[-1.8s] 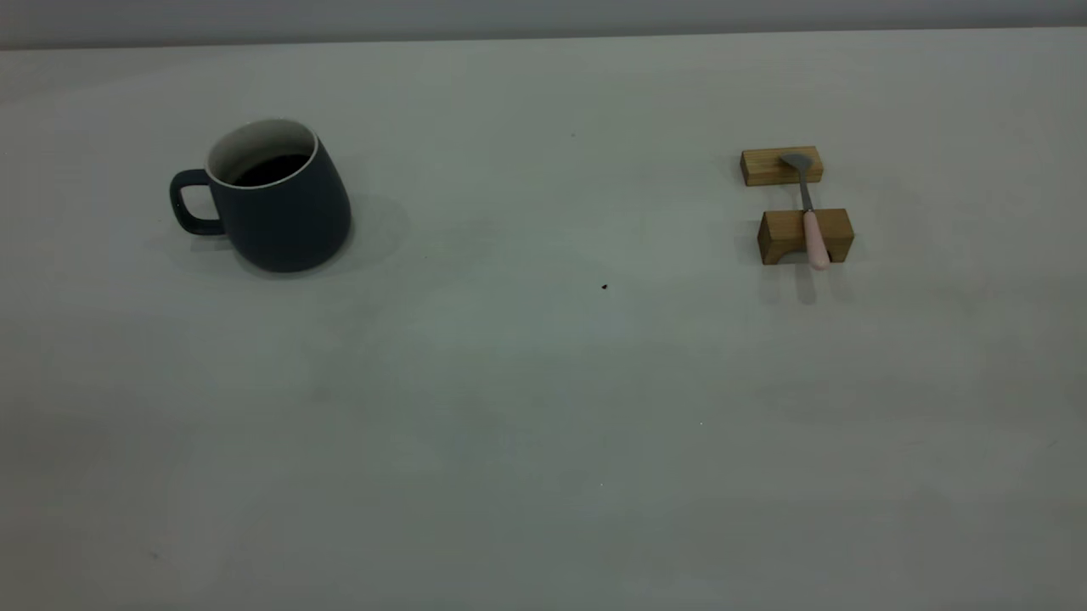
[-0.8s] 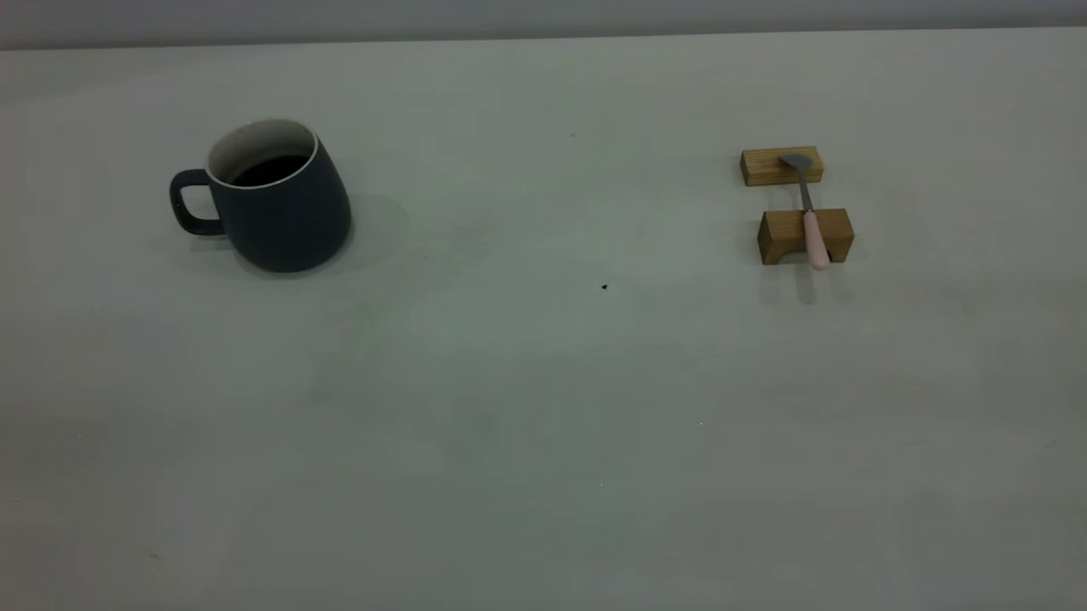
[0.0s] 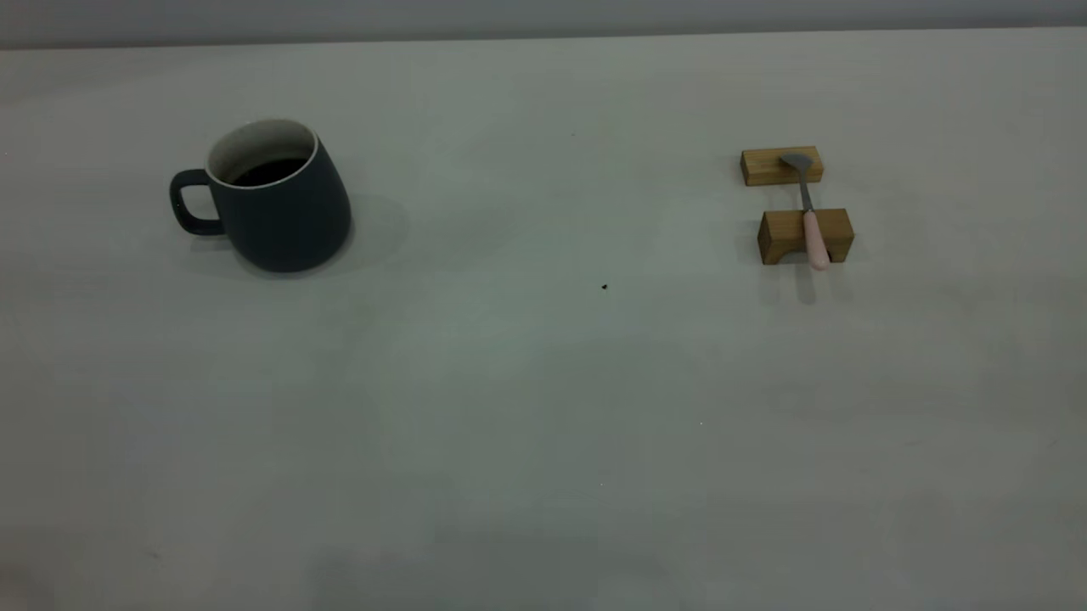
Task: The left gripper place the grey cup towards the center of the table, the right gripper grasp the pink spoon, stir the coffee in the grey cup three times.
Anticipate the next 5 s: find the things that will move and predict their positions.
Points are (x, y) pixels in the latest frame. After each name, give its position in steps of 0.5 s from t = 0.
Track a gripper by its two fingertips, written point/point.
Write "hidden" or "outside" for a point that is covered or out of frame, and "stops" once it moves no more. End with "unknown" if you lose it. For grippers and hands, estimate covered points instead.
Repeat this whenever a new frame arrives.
grey cup: (273, 197) (273, 197) (273, 197) (273, 197) (274, 197) (345, 209) (452, 219) (484, 222) stops
robot's left gripper: outside outside (82, 120)/(100, 174) (157, 136)/(156, 191) (198, 168)/(195, 205) (266, 179)/(262, 200) (397, 187)/(395, 210) (421, 182)/(418, 220) (361, 53)/(379, 125) outside outside

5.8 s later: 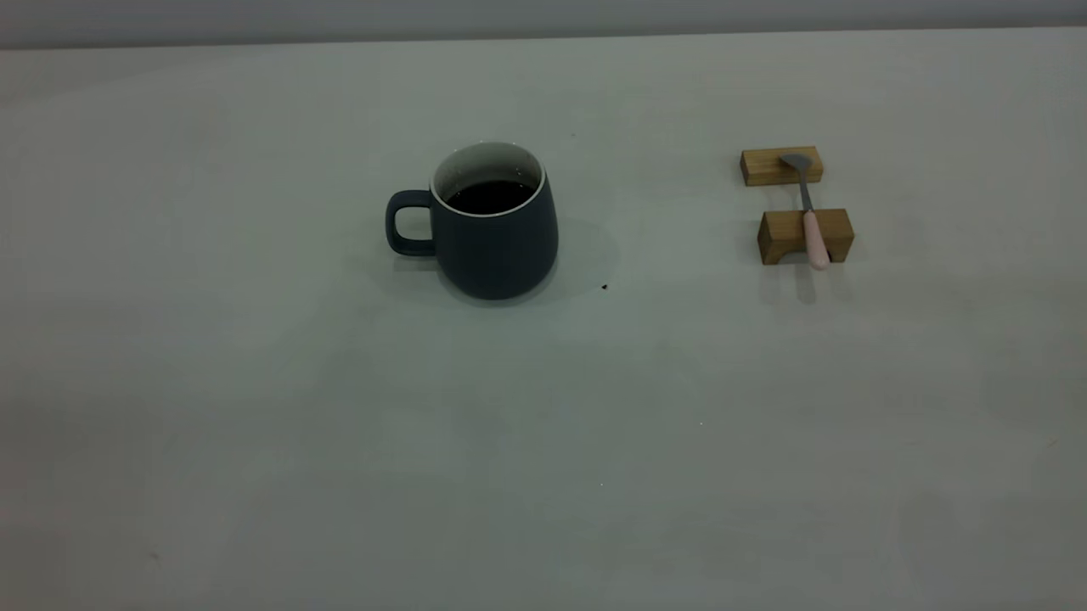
pink-handled spoon: (809, 214) (809, 214) (809, 214) (809, 214) (809, 214) (809, 214) (809, 214) (809, 214) (786, 170) (758, 116) (630, 20)
robot's right gripper: outside outside outside outside outside (1025, 114)/outside (824, 231)/(901, 220) (781, 259)/(848, 247) (797, 259)/(831, 252) (808, 182)/(825, 181) outside

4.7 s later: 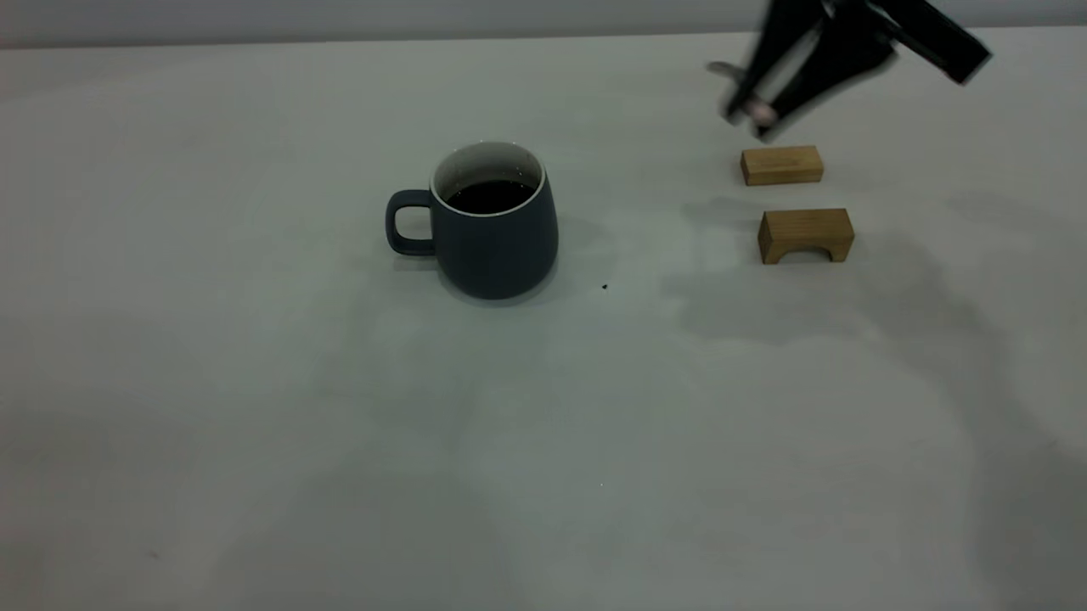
pink-handled spoon: (746, 92) (575, 14) (487, 37) (471, 106) (471, 148) (471, 152) (490, 155) (485, 154) (479, 155) (483, 167) (487, 184)
robot's right gripper: (740, 115)/(760, 127) outside outside (436, 48)/(436, 68) (453, 126)/(453, 142) (438, 101)/(437, 118) (452, 110)/(452, 127) (463, 102)/(464, 119) (417, 108)/(418, 126) (480, 123)/(482, 140) (436, 100)/(436, 117)

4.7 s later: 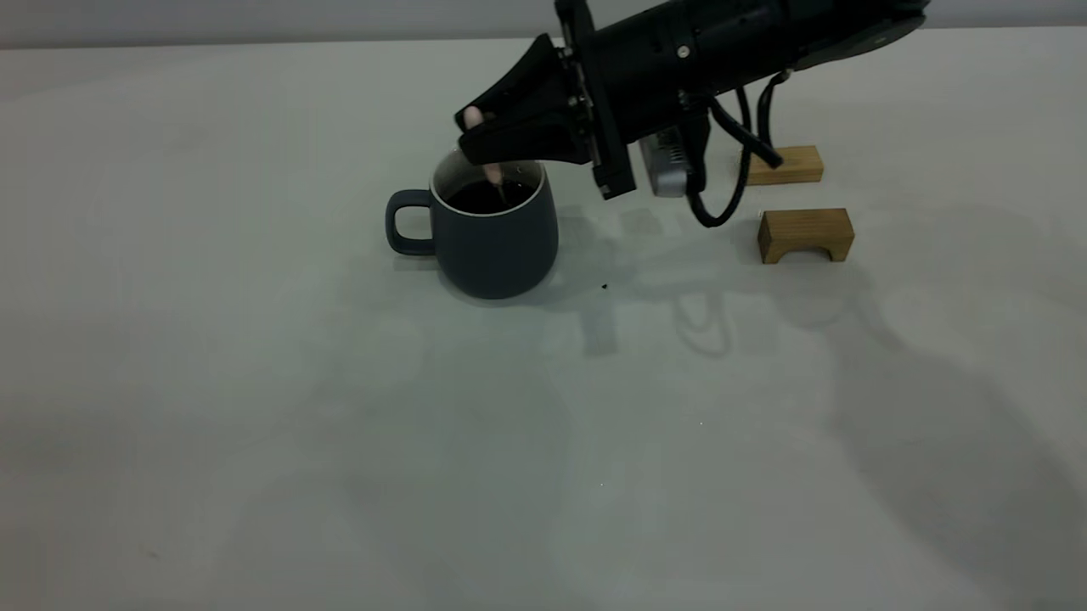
pink-handled spoon: (494, 175) (484, 189) (473, 203) (465, 204) stops
robot's right gripper: (464, 131)/(466, 147) (452, 114)/(452, 131) (463, 133)/(470, 176) (449, 81)/(481, 173) outside outside outside outside outside outside outside

